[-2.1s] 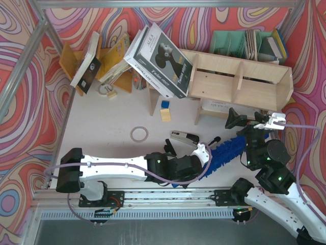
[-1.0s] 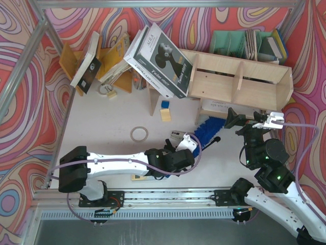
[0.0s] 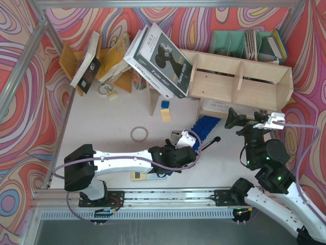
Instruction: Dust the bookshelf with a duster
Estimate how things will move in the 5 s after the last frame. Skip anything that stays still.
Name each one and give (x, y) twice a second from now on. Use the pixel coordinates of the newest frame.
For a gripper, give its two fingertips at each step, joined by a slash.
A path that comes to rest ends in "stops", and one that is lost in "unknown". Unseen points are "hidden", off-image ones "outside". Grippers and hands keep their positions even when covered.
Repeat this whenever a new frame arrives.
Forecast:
blue microfiber duster: (197, 136) (194, 135) (191, 135) (191, 135) (190, 135) (192, 135) (200, 135) (217, 139) (223, 143) (221, 146) (222, 147)
robot's left gripper: (177, 161)/(181, 163) (175, 162)/(179, 165) (171, 160)/(176, 162) (171, 161)/(176, 163) (170, 162)/(174, 164) (171, 162)/(175, 164) (178, 159)/(183, 162) (198, 160)/(203, 163) (200, 165)/(204, 168) (195, 168)/(198, 171) (194, 168)/(198, 172)

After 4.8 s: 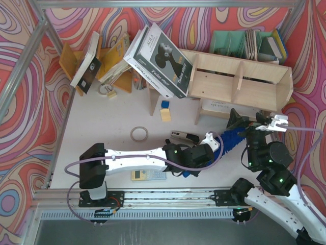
blue microfiber duster: (222, 145) (223, 149) (225, 149) (226, 150) (227, 151) (202, 145) (172, 145) (148, 143) (142, 132) (147, 122) (152, 115)
robot's left gripper: (197, 166)/(201, 169) (191, 169)/(194, 174) (196, 164)/(199, 169) (198, 160)/(201, 165) (193, 167)/(196, 172) (180, 169)/(183, 173) (146, 172)/(150, 175) (119, 174)/(123, 176) (128, 159)/(133, 161) (130, 148)/(136, 149) (139, 145)/(145, 146)
robot's right gripper: (233, 109)/(255, 112) (245, 101)/(267, 105) (255, 97)/(278, 103) (254, 98)/(276, 103) (252, 98)/(274, 103) (245, 99)/(267, 104) (240, 98)/(263, 103) (237, 98)/(260, 103) (234, 99)/(257, 104) (235, 99)/(259, 103) (238, 102)/(261, 106)

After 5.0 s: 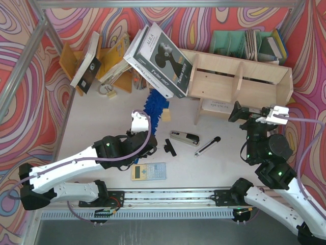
blue microfiber duster: (152, 115) (172, 119) (175, 119) (175, 119) (185, 122) (185, 123) (186, 124) (186, 123) (175, 115) (158, 117) (154, 119)
robot's left gripper: (140, 145)/(146, 146) (158, 148)/(163, 150) (160, 148)/(165, 150) (160, 150)/(165, 152) (171, 155)/(176, 157) (171, 157)/(175, 159) (174, 156)/(178, 158) (174, 159)/(179, 160) (162, 147)/(167, 149) (145, 146)/(150, 147) (141, 151)/(145, 152)

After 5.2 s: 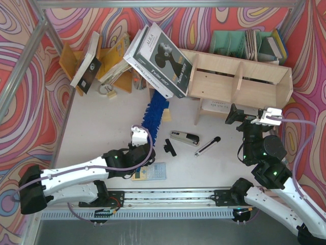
blue microfiber duster: (153, 120) (154, 120) (154, 116) (157, 118) (164, 118) (171, 118) (181, 121) (186, 124) (177, 126) (166, 130) (157, 143)
robot's left gripper: (142, 154)/(147, 155) (142, 153)/(147, 154) (145, 151)/(149, 152) (146, 152)/(151, 153) (148, 151)/(153, 152) (154, 150)/(159, 151) (169, 153)/(173, 155) (172, 160)/(177, 162) (165, 159)/(169, 161) (148, 160)/(153, 162) (135, 169)/(139, 171)
robot's right gripper: (234, 104)/(257, 108) (234, 104)/(257, 108) (234, 104)/(257, 108) (233, 104)/(256, 107) (232, 104)/(256, 107) (232, 104)/(256, 107) (232, 104)/(256, 107) (232, 104)/(256, 107) (232, 104)/(256, 107) (231, 104)/(254, 107) (227, 100)/(250, 104)

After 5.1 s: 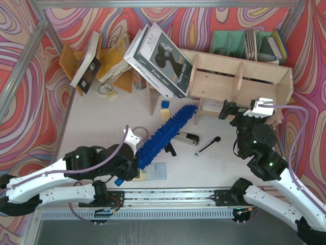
blue microfiber duster: (155, 145) (158, 147) (168, 126) (182, 105) (193, 93) (203, 80) (229, 94) (235, 101) (238, 106) (242, 111) (236, 118)
robot's left gripper: (134, 171)/(138, 174) (127, 174)/(131, 177) (137, 164)/(140, 169) (158, 131)/(163, 135) (173, 110)/(178, 113) (183, 115)/(189, 118) (199, 126)/(204, 130) (199, 131)/(204, 136) (190, 117)/(195, 121) (199, 126)/(203, 131) (196, 146)/(200, 151)
robot's right gripper: (227, 100)/(249, 104) (228, 100)/(251, 104) (240, 93)/(264, 98) (247, 91)/(270, 97) (241, 95)/(264, 101) (249, 96)/(272, 102) (257, 93)/(281, 100) (260, 93)/(283, 100) stops

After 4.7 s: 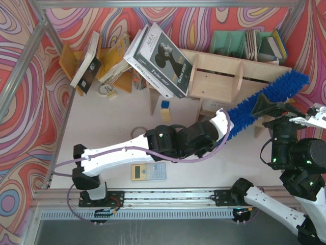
blue microfiber duster: (243, 113) (229, 122) (215, 131) (206, 136) (207, 134) (209, 133) (211, 134) (213, 135) (215, 138) (216, 144) (215, 148)
robot's left gripper: (205, 139)/(209, 144) (189, 148)/(192, 154) (172, 158)/(175, 164) (166, 155)/(169, 160) (167, 154)/(169, 159) (168, 154)/(170, 159) (167, 155)/(170, 160) (170, 158)/(173, 164) (170, 156)/(174, 164) (164, 147)/(175, 159) (135, 145)/(148, 140)
robot's right gripper: (262, 93)/(285, 101) (261, 93)/(283, 101) (249, 93)/(271, 100) (227, 102)/(247, 110) (220, 115)/(236, 126) (217, 117)/(231, 128) (217, 117)/(230, 127) (221, 117)/(230, 125) (226, 121)/(228, 125) (229, 129)/(231, 132) (227, 137)/(228, 140)

